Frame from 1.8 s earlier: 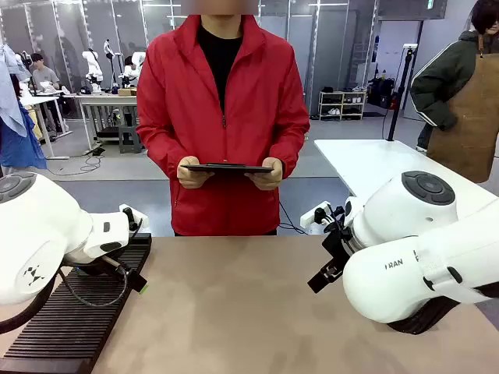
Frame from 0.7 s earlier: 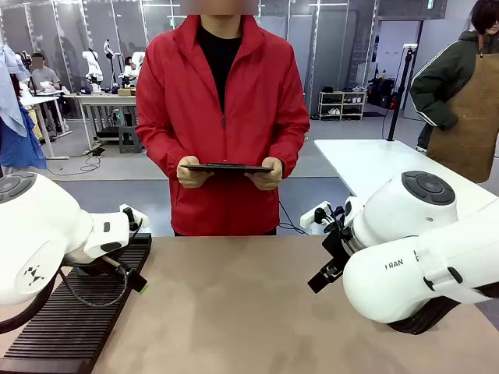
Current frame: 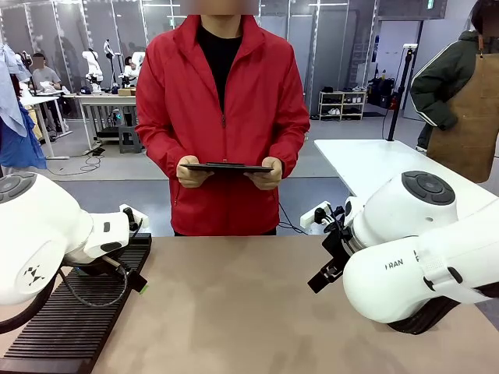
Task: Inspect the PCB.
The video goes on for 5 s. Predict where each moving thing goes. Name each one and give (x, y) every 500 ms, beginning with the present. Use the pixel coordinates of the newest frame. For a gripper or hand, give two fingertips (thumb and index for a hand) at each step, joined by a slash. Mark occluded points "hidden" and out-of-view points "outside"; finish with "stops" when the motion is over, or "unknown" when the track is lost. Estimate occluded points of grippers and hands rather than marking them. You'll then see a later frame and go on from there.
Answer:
robot's left gripper: (144, 289)/(119, 272) (145, 288)/(120, 271) (147, 261)/(123, 254) (96, 233)/(89, 245) outside/(3, 257) outside outside outside outside outside (33, 250)/(36, 233)
robot's right gripper: (338, 268)/(313, 287) (339, 266)/(313, 286) (343, 246)/(315, 256) (368, 234)/(356, 223) (441, 250)/(441, 229) outside outside outside stops

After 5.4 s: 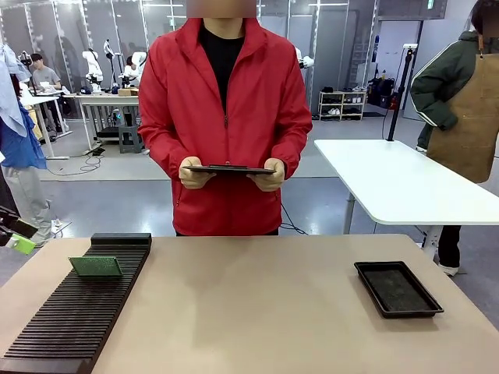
green circuit board: (95, 266) (95, 266) (95, 266) (95, 266) (95, 266) (95, 266) (95, 266) (95, 267) (96, 267) (94, 264) (90, 255)
robot's left gripper: (33, 249)/(36, 233) (22, 264)/(33, 239) (39, 258)/(51, 229) (54, 264)/(67, 236) (64, 273)/(77, 244) (70, 278)/(81, 248) (79, 274)/(85, 259) (81, 268)/(81, 267) (81, 267)/(81, 266) (81, 267)/(81, 266) (72, 245)/(73, 244)

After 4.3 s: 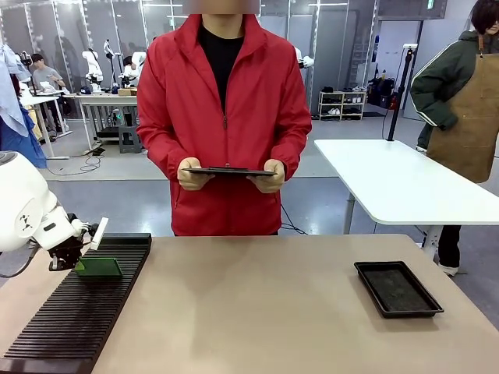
green circuit board: (96, 267) (91, 258) (87, 249) (83, 242) (80, 235) (87, 227) (107, 218) (124, 209) (134, 206) stops
robot's left gripper: (81, 267)/(81, 266) (78, 255)/(79, 254) (68, 249)/(69, 248) (60, 248)/(61, 247) (68, 247)/(68, 247) (71, 247)/(71, 247) (103, 235)/(103, 235) (119, 217)/(119, 218) (130, 210)/(131, 211) stops

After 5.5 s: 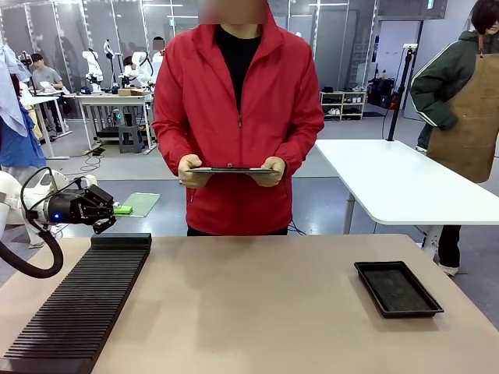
green circuit board: (137, 205) (137, 205) (137, 205) (137, 205) (137, 205) (140, 203) (148, 197) (170, 152) (213, 129) (228, 122) (231, 120)
clipboard with paper: (232, 170) (249, 175) (245, 175) (250, 171) (249, 170) (240, 170) (234, 172) (235, 177) (235, 175) (234, 171) (235, 167)
hand on the left: (200, 164)/(212, 174) (150, 173)/(178, 183) (145, 185)/(143, 199) (145, 194)/(141, 203) (145, 196)/(140, 204) (148, 194)/(143, 202) (155, 189)/(150, 197) (170, 149)/(173, 161) (198, 123)/(203, 128) (209, 117)/(214, 118) (213, 115)/(216, 121)
hand on the right: (263, 167)/(249, 175) (278, 171)/(268, 181) (273, 168)/(263, 180) (274, 163)/(262, 175) (274, 162)/(261, 174) (268, 164)/(256, 175) (266, 167)/(255, 178) (268, 171)/(260, 184) (268, 170)/(260, 183) (268, 167)/(260, 180) (269, 165)/(261, 178)
robot's left gripper: (133, 212)/(133, 213) (133, 212)/(133, 213) (133, 212)/(133, 213) (133, 212)/(133, 213) (133, 212)/(133, 213) (131, 207)/(133, 218) (125, 197)/(130, 227) stops

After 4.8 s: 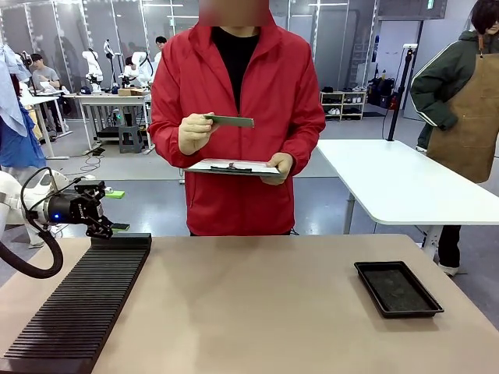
green circuit board: (229, 121) (235, 119) (235, 112) (235, 115) (234, 128) (236, 134) (249, 122) (268, 132) (269, 149) (271, 165) (278, 168)
clipboard with paper: (234, 167) (237, 168) (238, 169) (237, 169) (236, 167) (241, 169) (253, 170) (262, 177) stops
hand on the left: (211, 115)/(213, 122) (215, 115)/(220, 119) (215, 107)/(223, 112) (216, 112)/(224, 119) (216, 125)/(224, 133) (218, 128)/(226, 137) (243, 117)/(248, 126) (265, 125)/(271, 132) (266, 141)/(274, 145) (267, 156)/(276, 158) (274, 159)/(284, 161)
hand on the right: (268, 164)/(260, 177) (271, 165)/(263, 179) (272, 165)/(264, 179) (271, 165)/(263, 178) (271, 163)/(262, 176) (275, 164)/(267, 177) (285, 166)/(274, 179) (292, 171)/(281, 185) stops
robot's left gripper: (125, 197)/(130, 227) (91, 196)/(97, 229) (15, 216)/(31, 254) outside/(3, 278) outside stops
robot's right gripper: outside outside outside outside outside outside outside outside outside outside (497, 253)/outside

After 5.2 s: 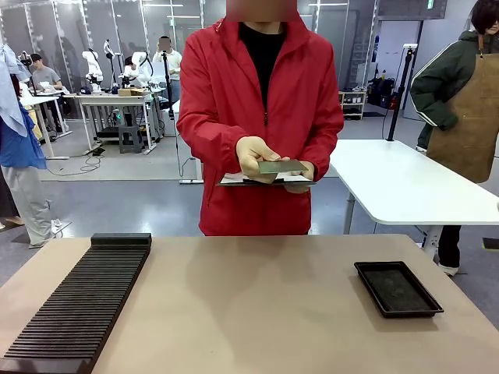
green circuit board: (282, 166) (286, 164) (289, 163) (291, 162) (292, 163) (288, 165) stops
robot's right gripper: (477, 240)/(492, 206) (410, 226)/(421, 185) (369, 206)/(376, 156) (334, 198)/(336, 147) (309, 188)/(309, 139) (288, 187)/(288, 149) (284, 175)/(284, 161) (284, 169)/(284, 167) stops

